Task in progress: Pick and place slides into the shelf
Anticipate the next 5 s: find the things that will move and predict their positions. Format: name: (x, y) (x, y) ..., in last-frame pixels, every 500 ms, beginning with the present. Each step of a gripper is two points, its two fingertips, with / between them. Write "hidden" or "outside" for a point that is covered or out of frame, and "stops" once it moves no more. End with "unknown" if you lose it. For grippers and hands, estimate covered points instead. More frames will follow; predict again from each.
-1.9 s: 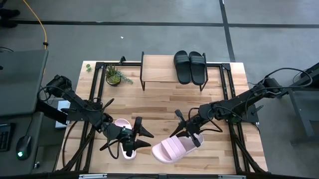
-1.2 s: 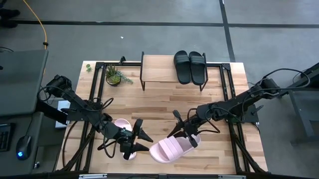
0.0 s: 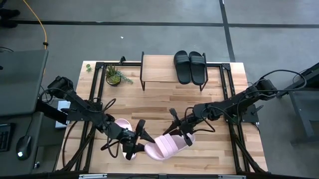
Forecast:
pink slide sandal: (169, 146) (169, 146) (169, 146) (169, 146) (169, 145) (168, 144) (168, 142) (167, 145) (166, 135) (165, 126) (163, 115)
robot's left gripper: (155, 143)/(152, 151) (155, 143)/(152, 151) (154, 147)/(153, 149) (154, 147)/(153, 149) (154, 147)/(153, 149) (154, 147)/(153, 149) (154, 147)/(153, 149) (153, 148)/(152, 149) (155, 143)/(154, 144) (156, 135)/(155, 136) (155, 124)/(155, 125)
robot's right gripper: (164, 136)/(164, 136) (164, 136)/(164, 136) (163, 135)/(163, 135) (163, 135)/(163, 135) (163, 135)/(162, 132) (162, 133)/(161, 129) (164, 131)/(163, 127) (167, 125)/(166, 121) (168, 118)/(168, 114) (176, 113)/(176, 110) (181, 108)/(181, 104)

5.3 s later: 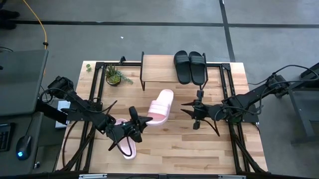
pink slide sandal: (160, 108) (157, 98) (159, 91) (161, 83) (162, 78) (163, 72) (165, 70) (166, 69) stops
robot's left gripper: (153, 119)/(153, 120) (152, 110)/(152, 111) (155, 100)/(155, 101) (157, 93)/(157, 94) (159, 85)/(159, 87) (160, 80)/(160, 82) (161, 79)/(161, 80) (162, 77)/(162, 78) (164, 78)/(164, 80) stops
robot's right gripper: (181, 109)/(181, 105) (180, 108)/(181, 104) (180, 103)/(180, 99) (180, 103)/(180, 99) stops

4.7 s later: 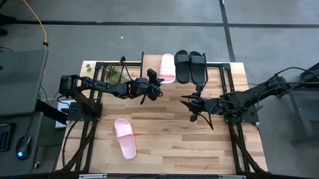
robot's left gripper: (164, 80)/(164, 82) (164, 81)/(164, 83) (165, 81)/(165, 86) (166, 83)/(166, 89) (166, 83)/(166, 90) (162, 87)/(162, 94) (153, 98)/(153, 106) (145, 113)/(144, 121) (137, 124)/(135, 132) (130, 132)/(129, 141) (132, 136)/(131, 144)
robot's right gripper: (180, 101)/(181, 97) (180, 101)/(181, 97) (180, 101)/(181, 97) (180, 101)/(181, 97) (180, 101)/(181, 97) (180, 100)/(181, 97) (179, 101)/(179, 98) (178, 106)/(178, 102) (177, 106)/(178, 102) (172, 111)/(173, 107) (172, 112)/(172, 108)

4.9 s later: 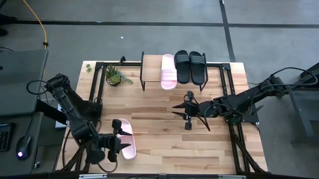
robot's left gripper: (132, 136)/(131, 144) (131, 138)/(130, 146) (127, 138)/(127, 146) (124, 136)/(125, 143) (125, 134)/(125, 141) (123, 130)/(123, 137) (125, 128)/(126, 135) (125, 128)/(126, 135) (125, 129)/(126, 134) (125, 132)/(125, 132) (124, 132)/(124, 132)

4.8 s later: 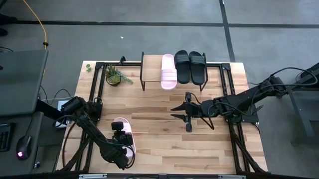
pink slide sandal: (124, 138) (126, 136) (127, 133) (132, 124) (138, 120) (141, 115) (147, 110) (151, 105) (151, 109) (151, 114) (151, 117)
robot's left gripper: (125, 132)/(125, 132) (124, 131)/(124, 131) (127, 128)/(127, 128) (132, 120)/(132, 120) (139, 116)/(139, 116) (142, 111)/(142, 111) (148, 104)/(148, 104) (152, 98)/(152, 98) (153, 104)/(153, 104) (152, 111)/(152, 111) (154, 115)/(154, 115)
robot's right gripper: (171, 115)/(171, 111) (171, 115)/(171, 111) (171, 113)/(171, 109) (171, 113)/(171, 109) (171, 109)/(171, 106) (172, 108)/(172, 104) (172, 109)/(172, 105) (172, 109)/(172, 105) (172, 105)/(172, 101) (169, 105)/(169, 100) (169, 105)/(168, 99)

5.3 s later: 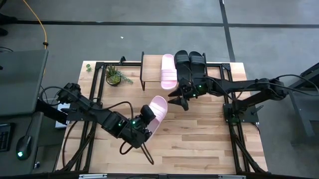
pink slide sandal: (154, 118) (154, 123) (154, 123) (154, 123) (154, 124) (154, 124) (153, 122) (153, 119) (152, 117) (148, 104) (144, 94)
robot's left gripper: (155, 116)/(155, 116) (155, 120)/(155, 120) (155, 121)/(155, 121) (155, 121)/(155, 121) (155, 121)/(155, 121) (155, 121)/(155, 121) (155, 121)/(155, 121) (155, 121)/(155, 121) (153, 117)/(152, 119) (147, 111)/(147, 116) (145, 112)/(145, 118)
robot's right gripper: (168, 102)/(168, 96) (164, 103)/(164, 98) (165, 102)/(164, 97) (165, 105)/(164, 100) (165, 109)/(164, 103) (161, 113)/(161, 107) (161, 112)/(160, 107) (161, 110)/(161, 110) (160, 107)/(160, 107) (159, 96)/(159, 95) (158, 87)/(158, 87)

